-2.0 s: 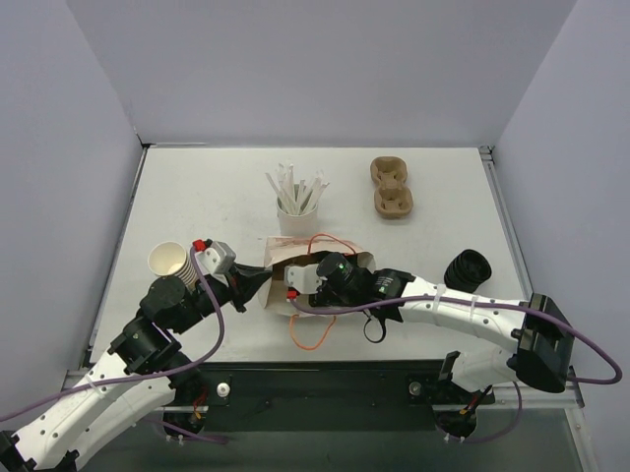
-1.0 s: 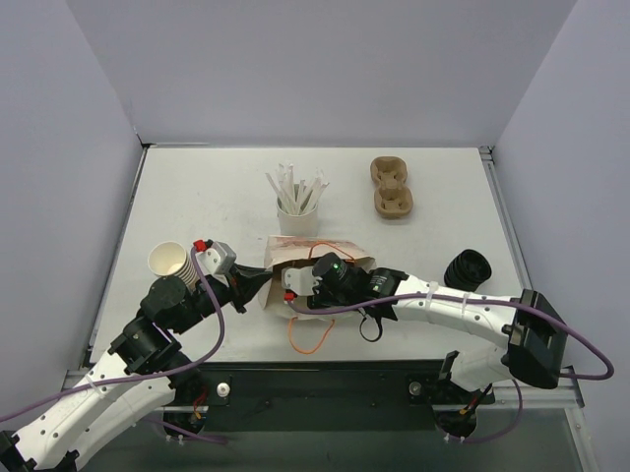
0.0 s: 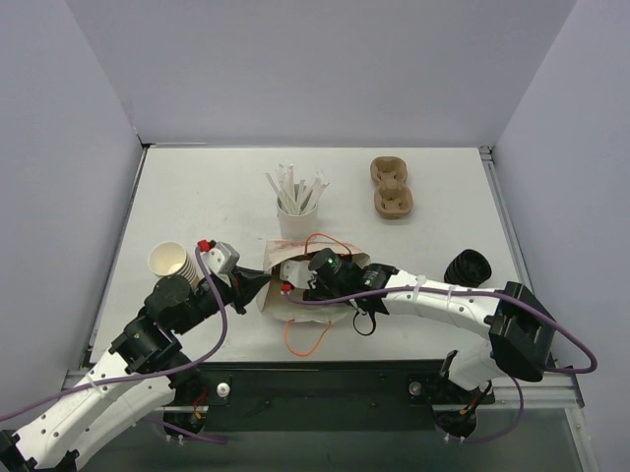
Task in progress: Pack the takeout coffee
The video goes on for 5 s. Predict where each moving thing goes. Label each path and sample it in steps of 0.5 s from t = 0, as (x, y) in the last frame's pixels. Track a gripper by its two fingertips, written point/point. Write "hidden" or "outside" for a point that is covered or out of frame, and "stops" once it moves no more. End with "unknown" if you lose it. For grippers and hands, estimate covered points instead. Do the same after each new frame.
paper bag with orange handles: (312, 280) (309, 279) (308, 276) (307, 271) (307, 268) (308, 268) (309, 267) (309, 266) (312, 270) (315, 281) (320, 283)
robot's left gripper: (270, 275)/(270, 275) (271, 273)/(271, 273) (270, 269)/(270, 269) (269, 265)/(269, 265) (270, 267)/(270, 267) (268, 267)/(268, 267) (267, 269)/(267, 269) (269, 266)/(269, 266) (268, 265)/(268, 265) (264, 262)/(271, 269) (238, 266)/(257, 277)
robot's right gripper: (330, 280)/(333, 256) (329, 281)/(334, 250) (329, 277)/(335, 246) (328, 274)/(336, 243) (326, 275)/(336, 243) (324, 274)/(335, 240) (326, 278)/(336, 244) (322, 275)/(333, 243) (332, 277)/(337, 247) (331, 289)/(328, 262) (329, 288)/(327, 260)

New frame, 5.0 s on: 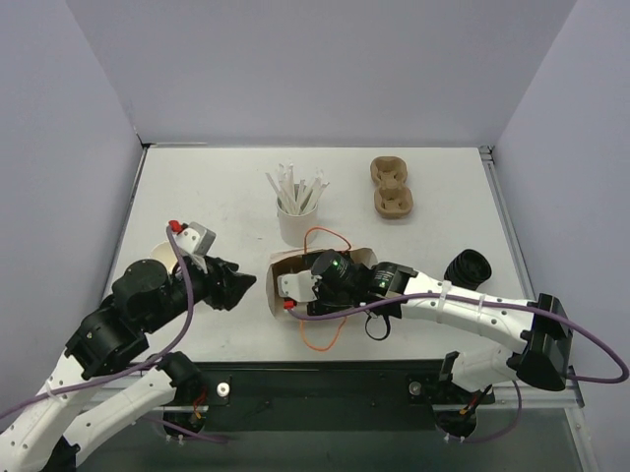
paper bag with orange handles: (320, 283) (319, 283) (316, 282) (314, 275) (311, 268) (312, 269) (311, 269) (311, 268) stops
brown pulp cup carrier: (313, 273) (312, 273) (311, 273) (308, 268) (303, 262) hidden hidden hidden hidden (303, 259) (301, 258)
robot's left gripper: (238, 266)/(257, 277) (250, 272)/(269, 281) (255, 288)/(268, 290) (268, 276)/(268, 276) (268, 275)/(268, 275) (271, 281)/(271, 281) (274, 283)/(274, 283) (273, 282)/(273, 282) (272, 281)/(272, 281) (269, 272)/(269, 272) (264, 267)/(264, 267)
robot's right gripper: (329, 288)/(327, 260) (326, 288)/(325, 261) (327, 291)/(328, 265) (331, 284)/(335, 256) (332, 285)/(331, 258) (326, 279)/(322, 253) (325, 274)/(320, 251) (325, 262)/(324, 259) (325, 262)/(324, 257) (311, 274)/(310, 268) (303, 263)/(304, 256)

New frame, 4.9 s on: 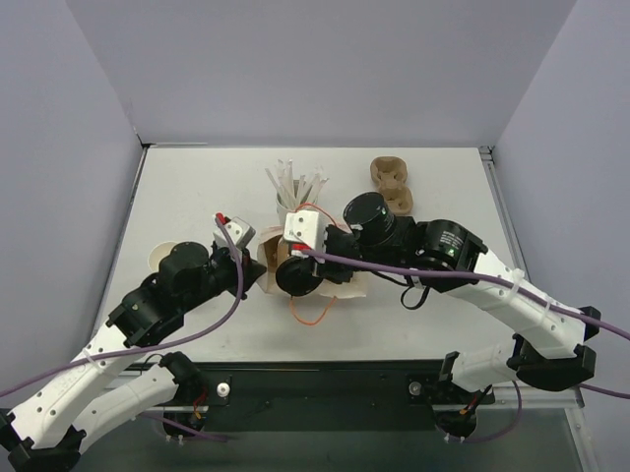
paper bag with orange handles: (312, 263) (311, 269) (310, 270) (308, 273) (305, 273) (300, 262) (296, 256) (295, 256) (291, 251) (287, 247) (286, 247)
brown coffee cup with black lid: (297, 268) (292, 250) (324, 207) (360, 211) (371, 248) (377, 261) (385, 267) (389, 269) stops
brown pulp cup carrier: (301, 258) (301, 260) (300, 263) (298, 267) (294, 268) (293, 271) (292, 272) (290, 272) hidden hidden hidden
robot's left gripper: (265, 267)/(265, 267) (260, 266)/(260, 266) (259, 270)/(259, 270) (258, 275)/(258, 275) (253, 276)/(253, 276) (253, 272)/(253, 272) (250, 274)/(250, 274) (238, 260)/(252, 263) (240, 233)/(255, 237) (235, 221)/(252, 225) (222, 215)/(240, 220)
robot's right gripper: (303, 266)/(304, 258) (303, 246)/(306, 239) (327, 185)/(331, 182) (379, 206)/(384, 207) (383, 247)/(387, 249) (390, 256)/(393, 258) (398, 262)/(403, 266) (412, 255)/(423, 262) (378, 217)/(389, 226) (337, 224)/(348, 235) (330, 227)/(343, 240)

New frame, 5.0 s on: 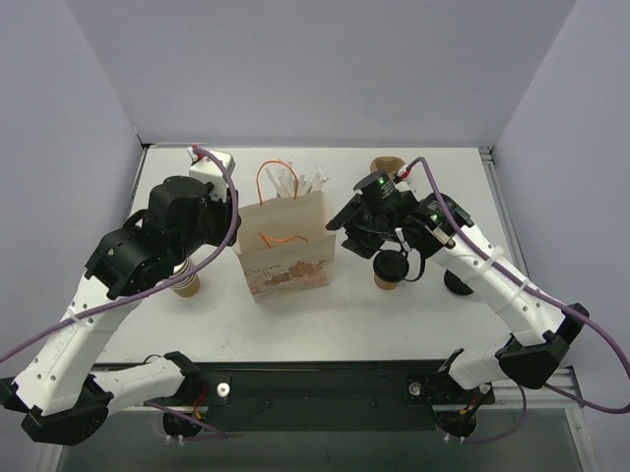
paper bag with orange handles: (286, 247) (285, 245) (306, 254) (293, 283) (295, 285) (296, 287) (298, 284) (297, 253) (285, 263) (279, 271) (277, 277)
brown pulp cup carrier: hidden hidden (315, 271) (301, 298) (303, 298) (304, 298) (304, 294) (297, 264) hidden hidden hidden
robot's left gripper: (221, 216)/(239, 220) (217, 217)/(236, 222) (225, 186)/(247, 194) (283, 182)/(297, 200) (302, 189)/(311, 209) (307, 205)/(312, 224) (313, 219)/(313, 219) (256, 208)/(256, 208) (232, 231)/(232, 231) (231, 242)/(231, 242) (229, 254)/(229, 254)
robot's right gripper: (330, 228)/(342, 241) (325, 234)/(325, 234) (335, 217)/(335, 217) (327, 229)/(338, 228) (386, 232)/(407, 233) (398, 228)/(420, 230) (402, 226)/(423, 230) (406, 218)/(430, 225) (429, 245)/(455, 252) (430, 242)/(460, 250) (400, 236)/(430, 242)

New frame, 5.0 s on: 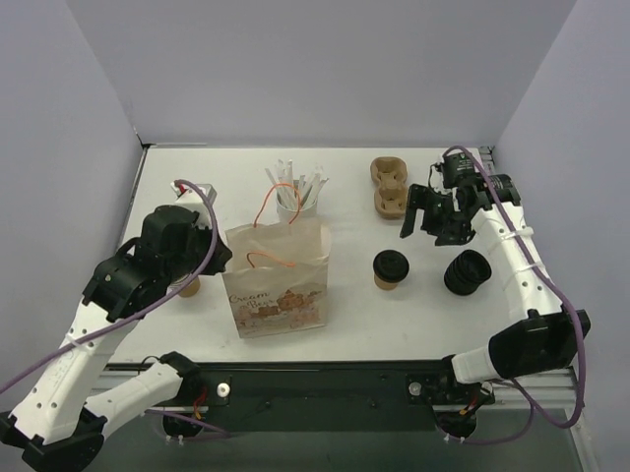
paper bag with orange handles: (277, 277) (285, 278) (289, 278) (289, 278) (288, 279) (285, 280) (276, 280) (276, 281) (280, 279) (286, 277) (293, 275)
brown coffee cup with black lid: (390, 269) (390, 269) (392, 269) (391, 269) (392, 270) (393, 272) (397, 272) (399, 260) (372, 237) (327, 236) (282, 235)
brown pulp cup carrier: hidden (285, 287) (286, 285) (286, 285) (286, 286) (286, 287) hidden hidden hidden hidden (300, 287)
robot's left gripper: (229, 253)/(229, 253) (236, 256)/(236, 256) (239, 254)/(239, 254) (239, 252)/(239, 252) (239, 252)/(239, 252) (233, 254)/(238, 255) (212, 250)/(225, 252) (210, 255)/(225, 257) (239, 242)/(239, 242) (251, 229)/(251, 229) (248, 234)/(248, 234)
robot's right gripper: (402, 236)/(433, 242) (377, 255)/(407, 253) (378, 263)/(407, 259) (379, 261)/(409, 257) (380, 267)/(409, 263) (383, 267)/(407, 264) (386, 267)/(411, 264) (390, 263)/(414, 260) (370, 201)/(396, 191) (322, 246)/(338, 218) (286, 255)/(306, 222)

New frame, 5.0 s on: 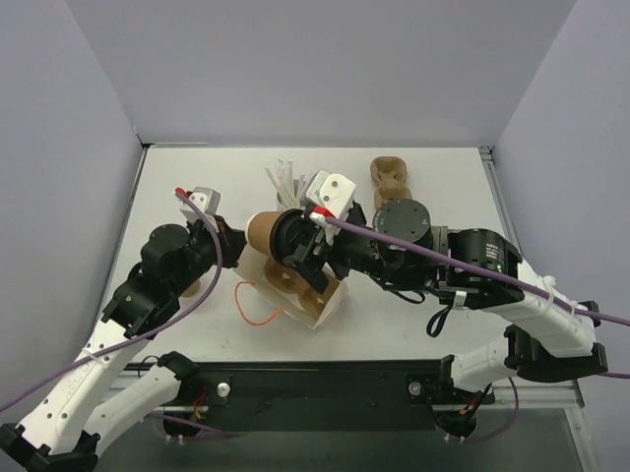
paper bag with orange handles: (293, 275) (295, 265) (303, 262) (308, 263) (305, 264) (303, 267) (302, 268) stops
brown pulp cup carrier: (300, 287) (300, 281) (300, 258) (303, 256) (298, 256) (297, 256) (297, 256) (297, 257) hidden hidden hidden
robot's left gripper: (248, 234)/(248, 234) (249, 233)/(249, 233) (255, 242)/(255, 242) (258, 248)/(258, 248) (257, 257)/(257, 257) (258, 263)/(258, 263) (256, 266)/(256, 266) (256, 270)/(256, 270) stops
robot's right gripper: (286, 255)/(306, 222) (296, 275)/(311, 244) (301, 285)/(310, 256) (307, 278)/(316, 250) (312, 280)/(317, 253) (310, 274)/(309, 247) (315, 269)/(311, 243) (315, 274)/(310, 249) (317, 272)/(312, 248) stops

